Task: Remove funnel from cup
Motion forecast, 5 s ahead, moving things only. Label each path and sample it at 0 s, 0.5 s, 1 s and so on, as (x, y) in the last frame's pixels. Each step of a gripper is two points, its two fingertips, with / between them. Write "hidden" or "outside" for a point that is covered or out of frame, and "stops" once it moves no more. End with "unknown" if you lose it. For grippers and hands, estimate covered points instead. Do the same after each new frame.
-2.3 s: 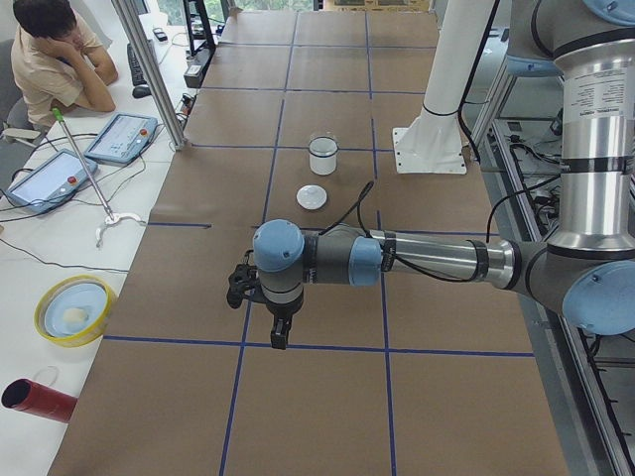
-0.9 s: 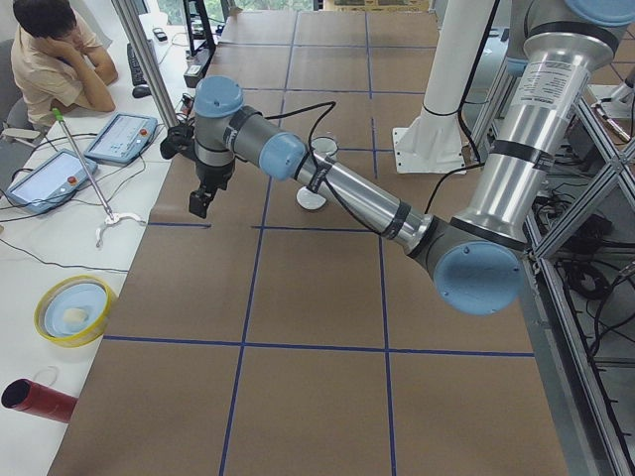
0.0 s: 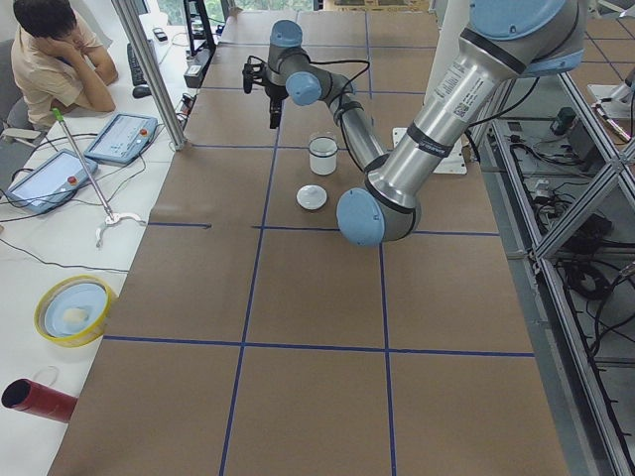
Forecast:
clear glass funnel: (323, 144) (323, 144) (323, 144) (323, 144) (323, 144) (323, 144) (323, 143) (323, 137) (320, 117) (280, 118) (240, 119)
robot's left gripper: (274, 128)/(275, 107) (303, 125)/(297, 109) (314, 136)/(310, 122) (316, 142)/(312, 129) (320, 141)/(317, 130) (321, 141)/(319, 134) (320, 137)/(320, 135) (320, 132)/(320, 132) (318, 105)/(318, 105) (281, 91)/(280, 91) (232, 104)/(232, 103)

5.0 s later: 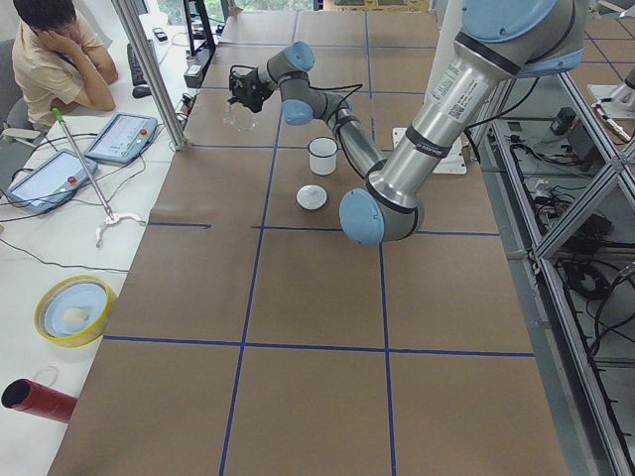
clear glass funnel: (240, 118) (221, 163) (220, 176) (222, 183) (225, 190) stops
robot's left gripper: (233, 103)/(232, 102) (209, 152)/(209, 152) (214, 175)/(214, 175) (218, 178)/(213, 174) (231, 167)/(215, 147) (259, 157)/(248, 135) (279, 156)/(278, 136) (293, 176)/(293, 158) (304, 191)/(305, 174) (307, 201)/(308, 183) (311, 199)/(312, 184)

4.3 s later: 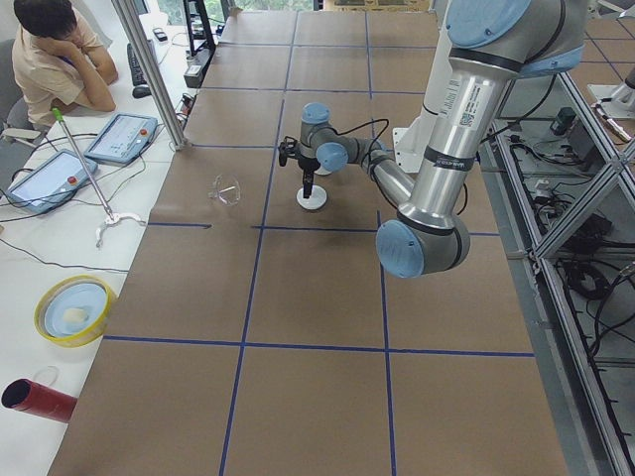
round white lid: (312, 197) (312, 197) (312, 197) (312, 197) (312, 197) (312, 197) (312, 197) (312, 197) (309, 184) (306, 163) (311, 138)
robot's left gripper: (306, 198)/(307, 180) (309, 201)/(310, 184) (312, 198)/(313, 184) (314, 197)/(315, 185) (314, 197)/(315, 185) (313, 198)/(313, 186) (311, 197)/(312, 186) (311, 196)/(311, 187) (309, 190)/(309, 184) (307, 160)/(307, 153) (310, 130)/(309, 124)

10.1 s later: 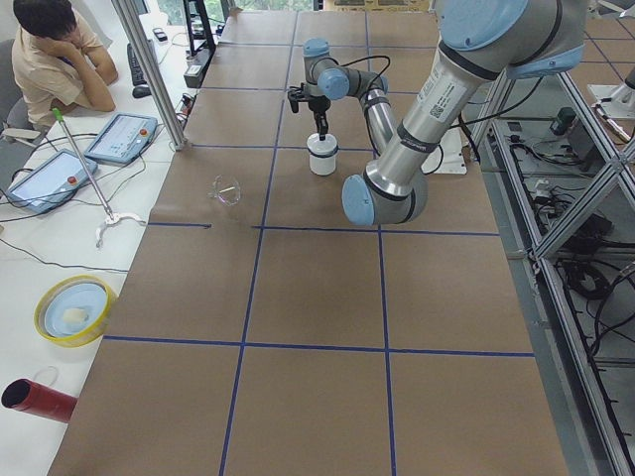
robot's left gripper: (323, 141)/(321, 135) (324, 143)/(322, 137) (324, 145)/(323, 139) (326, 144)/(322, 128) (295, 155)/(299, 137) (248, 218)/(259, 195) (255, 328)/(268, 295) (267, 350)/(275, 313) (269, 354)/(277, 317) (268, 354)/(276, 317) (269, 359)/(277, 322)

